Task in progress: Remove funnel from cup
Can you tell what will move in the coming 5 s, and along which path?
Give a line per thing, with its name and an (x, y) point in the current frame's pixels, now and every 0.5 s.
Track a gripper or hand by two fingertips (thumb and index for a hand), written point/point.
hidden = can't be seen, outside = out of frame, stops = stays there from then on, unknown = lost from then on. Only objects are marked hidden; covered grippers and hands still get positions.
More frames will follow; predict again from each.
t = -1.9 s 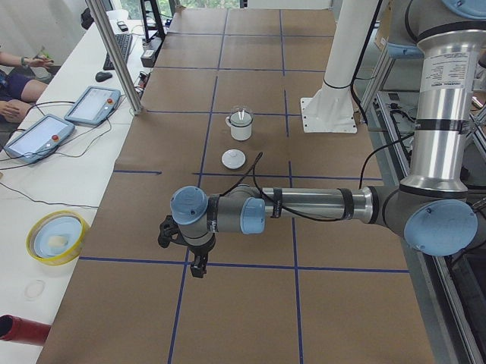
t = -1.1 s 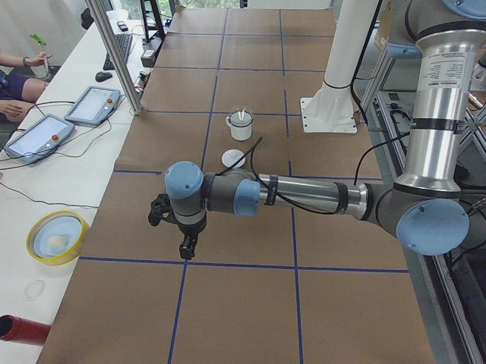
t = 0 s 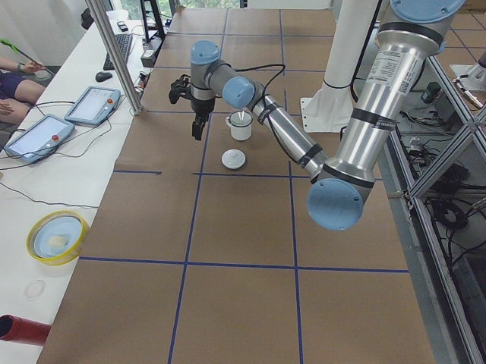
clear glass funnel: (241, 117) (241, 117) (241, 117) (241, 117) (241, 117) (243, 115) (245, 115) (245, 114) (231, 106) (216, 98) (192, 112)
human hand on the right: (39, 64)/(45, 67) (25, 50)/(35, 61) (30, 53)/(36, 58) (21, 44)/(27, 49) (10, 32)/(15, 39) (8, 33)/(10, 36) (8, 50)/(11, 54) (9, 66)/(12, 70) (7, 77)/(10, 81) (5, 88)/(8, 92) outside
robot's left gripper: (199, 138)/(206, 121) (213, 121)/(219, 107) (222, 115)/(226, 101) (232, 109)/(234, 97) (242, 113)/(243, 102) (247, 114)/(247, 108) (246, 112)/(246, 110) (247, 109)/(247, 108) (243, 100)/(243, 99) (224, 86)/(224, 85) (185, 103)/(184, 101)

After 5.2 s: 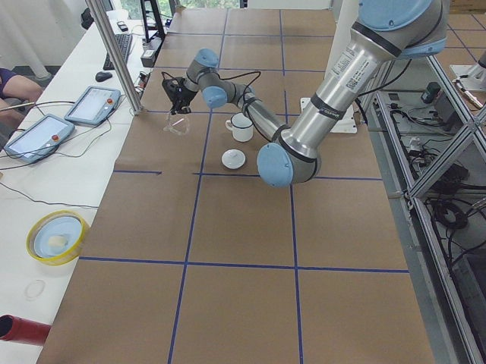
clear glass funnel: (178, 124) (182, 139) (183, 144) stops
robot's left gripper: (175, 114)/(174, 112) (179, 132)/(178, 130) (180, 135)/(179, 134) (183, 140)/(177, 129) (193, 139)/(185, 122) (207, 144)/(203, 127) (214, 153)/(213, 138) (223, 158)/(223, 144) (229, 160)/(229, 146) (230, 159)/(230, 149) (230, 159)/(230, 150)

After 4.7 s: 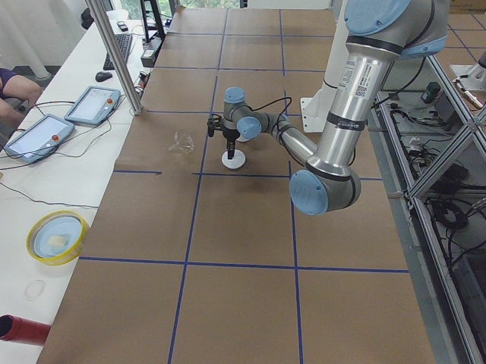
white round lid: (233, 158) (233, 158) (233, 158) (234, 155) (236, 151) (239, 134) (243, 114) stops
human hand on the left: outside outside outside outside outside outside (12, 108)/(17, 114) (14, 111)/(19, 116) (17, 113)/(21, 118) stops
robot's left gripper: (230, 159)/(230, 150) (231, 159)/(231, 150) (232, 160)/(232, 151) (232, 159)/(232, 152) (234, 152)/(234, 147) (239, 128)/(238, 123) (242, 112)/(240, 107) stops

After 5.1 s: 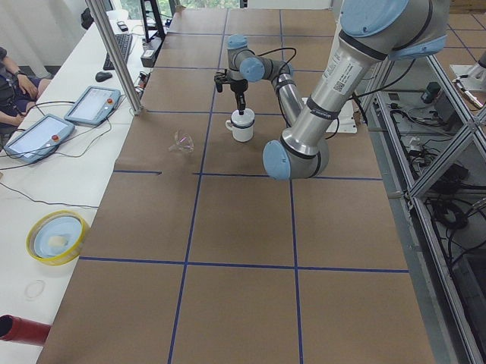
robot's left gripper: (242, 115)/(240, 111) (242, 116)/(241, 111) (242, 115)/(241, 111) (241, 116)/(240, 111) (242, 118)/(239, 106) (242, 117)/(239, 105) (242, 111)/(239, 99) (239, 109)/(235, 96) (238, 107)/(235, 94) (242, 108)/(239, 95) (241, 110)/(239, 97)

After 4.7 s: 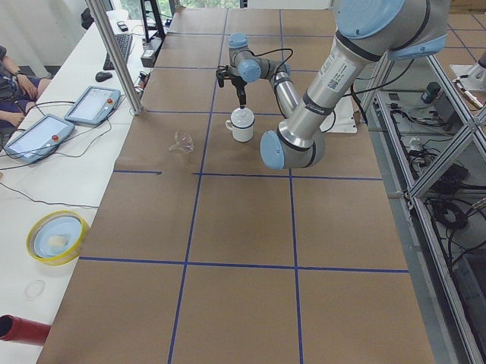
human hand on the right: (24, 91)/(33, 98) (24, 91)/(33, 98) (24, 91)/(33, 98) (24, 91)/(34, 98) (24, 91)/(34, 98) (23, 88)/(34, 94) (22, 83)/(33, 88) stops
robot's left gripper: (242, 109)/(240, 96) (241, 110)/(238, 97) (241, 106)/(238, 93) (226, 106)/(225, 91) (198, 129)/(204, 114) (170, 193)/(181, 174) (181, 250)/(192, 226) (192, 272)/(202, 245) (206, 268)/(214, 241) (209, 263)/(218, 236) (211, 263)/(220, 236)

